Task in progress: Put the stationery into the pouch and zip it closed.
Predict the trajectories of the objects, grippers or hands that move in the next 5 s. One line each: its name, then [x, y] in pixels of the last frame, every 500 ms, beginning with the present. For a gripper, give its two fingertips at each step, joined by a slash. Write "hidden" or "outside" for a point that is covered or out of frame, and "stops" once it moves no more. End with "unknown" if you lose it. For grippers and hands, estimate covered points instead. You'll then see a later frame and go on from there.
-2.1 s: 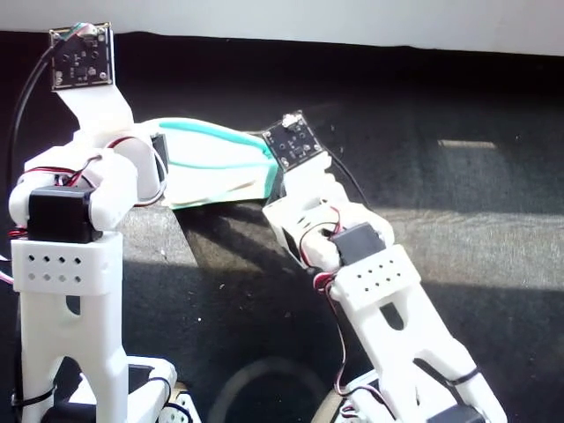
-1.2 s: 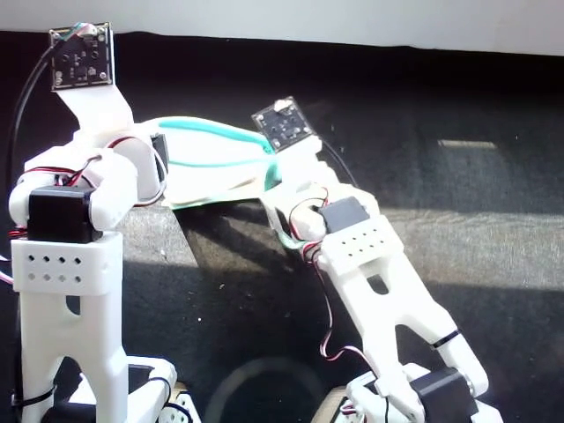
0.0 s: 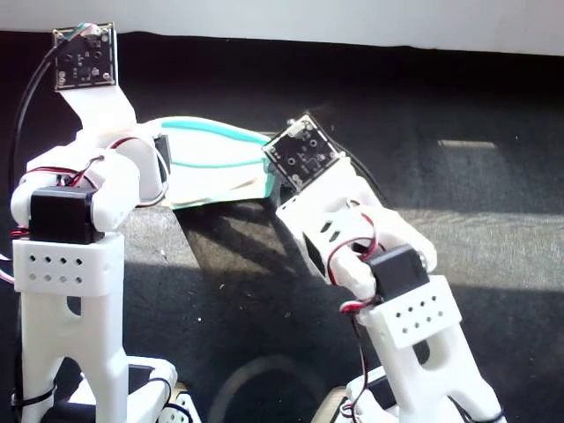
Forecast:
right gripper: [297, 171]/[281, 187] [279, 165]/[256, 185] [282, 158]/[253, 179] [287, 151]/[262, 167] [292, 155]/[269, 170] [295, 166]/[277, 180] [298, 167]/[279, 179] [291, 164]/[271, 177] [279, 162]/[260, 180] [279, 160]/[253, 179] [279, 159]/[248, 179]

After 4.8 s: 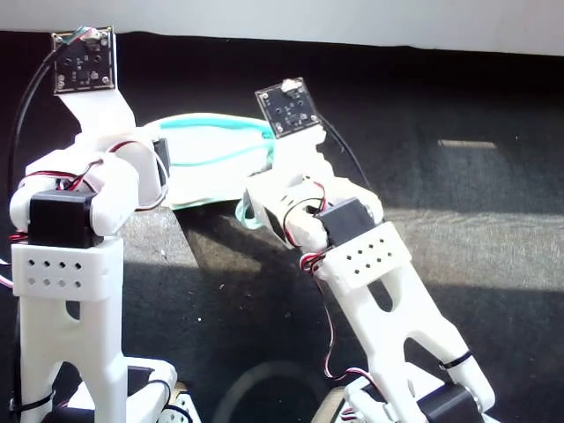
translucent teal-trimmed zipper pouch: [211, 161] [211, 160] [211, 160] [211, 160] [213, 161] [215, 162] [229, 159] [249, 158] [287, 158] [294, 153] [281, 118]
left gripper: [145, 146]/[154, 152] [145, 146]/[154, 152] [145, 146]/[154, 152] [145, 146]/[154, 152] [147, 145]/[156, 151] [150, 143]/[159, 148] [164, 131]/[181, 135] [151, 111]/[192, 115] [199, 146]/[246, 158] [233, 139]/[283, 146] [250, 137]/[294, 149]
right gripper: [281, 159]/[250, 178] [276, 159]/[244, 180] [279, 154]/[248, 169] [285, 154]/[245, 173] [292, 153]/[256, 172] [299, 153]/[285, 163] [300, 138]/[288, 147] [315, 123]/[300, 131] [322, 105]/[305, 113] [325, 93]/[308, 102] [305, 53]/[290, 61]

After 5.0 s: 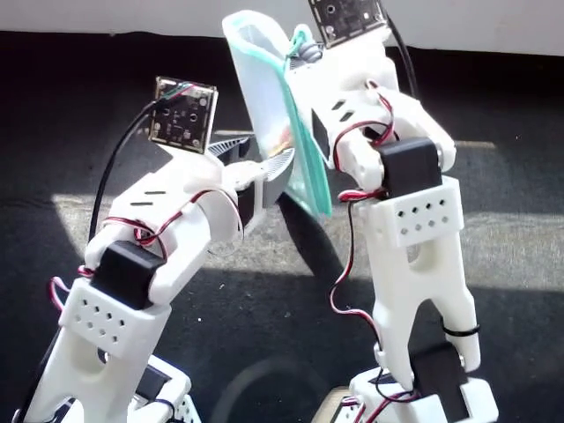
translucent teal-trimmed zipper pouch: [281, 118] [257, 131] [276, 124] [263, 130] [273, 133] [277, 149] [257, 145] [255, 145] [251, 163] [242, 172] [232, 197]
left gripper: [250, 137]/[294, 149] [256, 123]/[300, 130] [221, 117]/[263, 121] [246, 118]/[289, 125] [253, 113]/[296, 123] [253, 112]/[291, 127] [233, 103]/[272, 116] [234, 105]/[267, 116] [238, 108]/[248, 113] [230, 115]/[246, 115] [220, 130]/[236, 129]
right gripper: [305, 53]/[290, 61] [295, 49]/[279, 57] [294, 49]/[279, 56] [293, 49]/[276, 57] [293, 50]/[277, 57] [277, 65]/[261, 74] [272, 67]/[256, 76] [270, 68]/[254, 77] [264, 71]/[248, 79] [279, 58]/[265, 67] [281, 63]/[269, 72]

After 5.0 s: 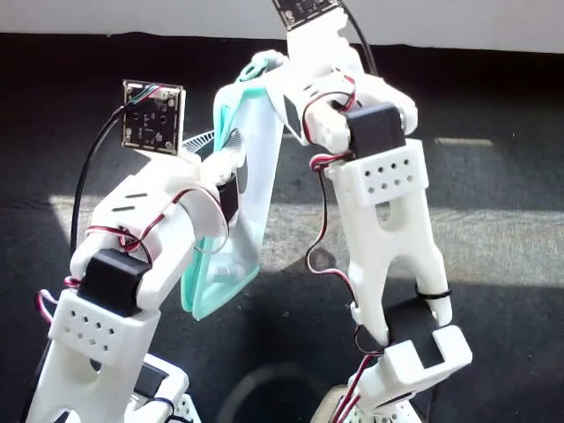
translucent teal-trimmed zipper pouch: [232, 197] [224, 208] [216, 220] [199, 206] [202, 204] [211, 210] [212, 208] [212, 209] [213, 218] [205, 229] [199, 230]
left gripper: [220, 130]/[236, 129] [221, 132]/[236, 131] [222, 133]/[236, 133] [191, 119]/[208, 118] [186, 124]/[202, 122] [198, 137]/[213, 135] [199, 138]/[215, 137] [198, 141]/[213, 139] [200, 150]/[214, 149] [204, 160]/[216, 161] [208, 164]/[219, 168]
right gripper: [281, 63]/[269, 72] [291, 75]/[280, 83] [302, 86]/[291, 93] [310, 90]/[285, 94] [309, 103]/[273, 117] [283, 115]/[252, 141] [260, 112]/[232, 139] [250, 106]/[222, 131] [246, 106]/[220, 130] [244, 111]/[224, 134] [253, 116]/[234, 140]

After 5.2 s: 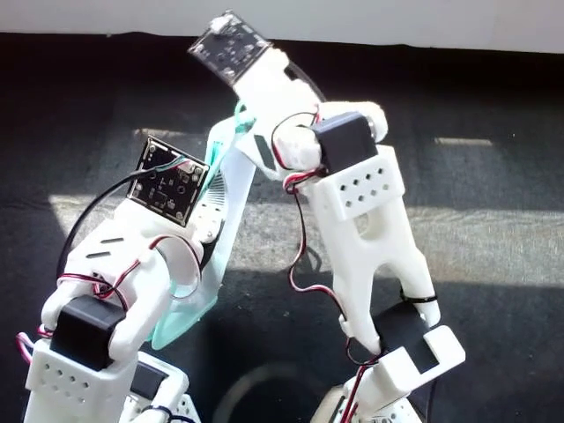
translucent teal-trimmed zipper pouch: [200, 231] [202, 229] [205, 215] [209, 202] [203, 198] [199, 197] [204, 201] [206, 204] [206, 204] stops
left gripper: [210, 166]/[220, 170] [212, 167]/[223, 172] [208, 157]/[219, 161] [203, 147]/[214, 150] [186, 144]/[199, 145] [175, 144]/[189, 142] [179, 150]/[194, 148] [182, 154]/[197, 152] stops
right gripper: [259, 119]/[238, 144] [269, 135]/[248, 158] [263, 135]/[235, 143] [256, 135]/[222, 128] [248, 143]/[228, 182] [233, 135]/[211, 154] [238, 127]/[217, 144] [241, 123]/[221, 137] [242, 123]/[224, 138] [234, 121]/[215, 135] [221, 119]/[203, 132]

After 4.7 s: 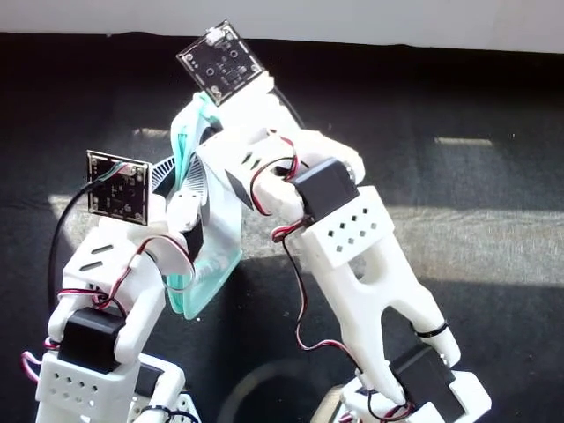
translucent teal-trimmed zipper pouch: [205, 205] [201, 209] [198, 213] [196, 237] [189, 244] [181, 233] [186, 224] [205, 209] [231, 185] [209, 191] [192, 196]
left gripper: [180, 154]/[195, 152] [177, 157]/[192, 155] [173, 159]/[188, 157] [188, 159]/[201, 159] [186, 153]/[199, 152] [172, 140]/[187, 139] [172, 136]/[187, 134] [193, 130]/[208, 130] [221, 113]/[238, 115] [192, 124]/[216, 133] [169, 133]/[199, 147]
right gripper: [223, 118]/[204, 131] [219, 119]/[202, 132] [217, 112]/[200, 126] [241, 101]/[229, 110] [251, 97]/[241, 105] [264, 109]/[254, 116] [285, 116]/[275, 123] [305, 114]/[295, 120] [323, 114]/[312, 120] [336, 121]/[315, 129] [346, 126]/[317, 136]

